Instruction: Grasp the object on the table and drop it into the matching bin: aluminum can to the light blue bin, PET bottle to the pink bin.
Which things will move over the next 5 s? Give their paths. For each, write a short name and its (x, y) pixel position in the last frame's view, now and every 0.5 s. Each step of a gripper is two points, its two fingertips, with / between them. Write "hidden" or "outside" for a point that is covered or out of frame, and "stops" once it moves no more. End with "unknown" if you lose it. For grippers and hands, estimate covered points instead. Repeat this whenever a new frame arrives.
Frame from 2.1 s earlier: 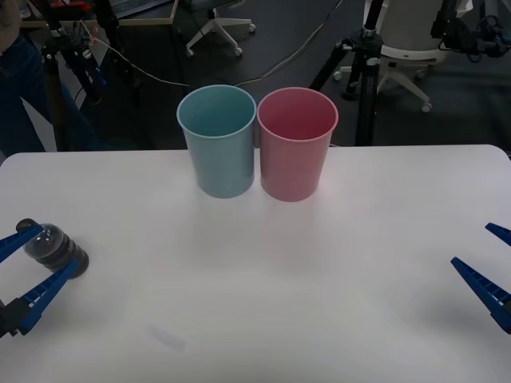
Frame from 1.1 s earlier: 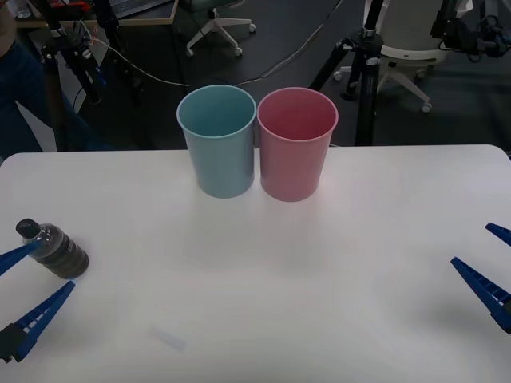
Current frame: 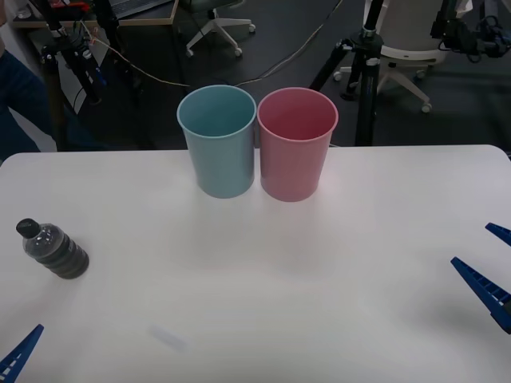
PET bottle with black cap: (54, 250) (54, 250) (54, 250) (54, 250) (54, 250) (54, 250) (52, 247) (56, 243) (58, 244) (60, 244) (76, 233)
robot's left gripper: (38, 327)/outside (51, 312)/(8, 291) (53, 292)/(11, 275) (68, 271)/(28, 255) (77, 254)/(37, 240) (88, 241)/(49, 228) (77, 236)/(61, 232) (75, 236)/(64, 232) (77, 236)/(66, 232) (78, 238)/(67, 233) (98, 231)/(88, 225)

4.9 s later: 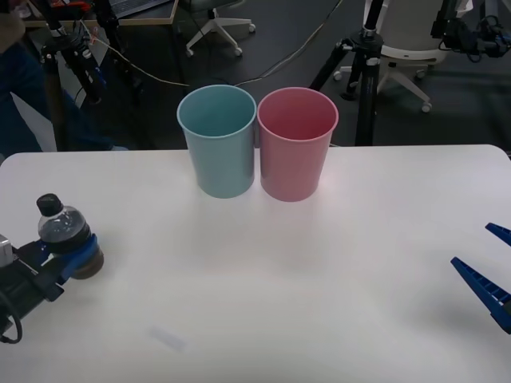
PET bottle with black cap: (70, 239) (93, 219) (115, 175) (151, 136) (198, 102) (246, 71) (279, 55) (298, 55) (311, 58) (316, 60) (318, 61)
robot's left gripper: (91, 233)/(81, 228) (116, 217)/(105, 208) (139, 181)/(128, 171) (173, 139)/(162, 129) (235, 108)/(224, 98) (279, 73)/(268, 64) (299, 58)/(288, 50) (318, 58)/(308, 51) (331, 62)/(320, 55) (334, 67)/(323, 59) (335, 68)/(324, 60)

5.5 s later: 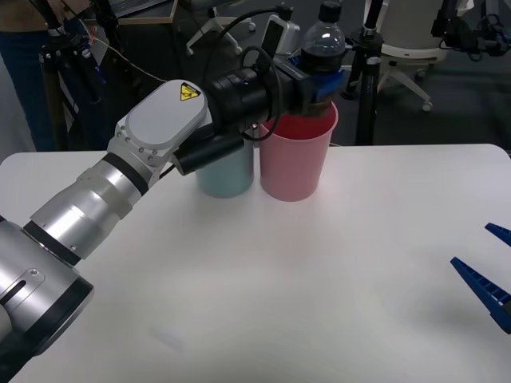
PET bottle with black cap: (321, 62) (295, 143) hidden hidden hidden hidden hidden hidden hidden hidden hidden
robot's left gripper: (341, 69)/(325, 60) (356, 75)/(314, 50) (356, 73)/(314, 48) (345, 77)/(307, 50) (319, 70)/(286, 41) (284, 81)/(255, 49) (230, 105)/(203, 68) (171, 131)/(141, 95) (134, 169)/(101, 134) (113, 211)/(76, 176) (86, 262)/(47, 230)

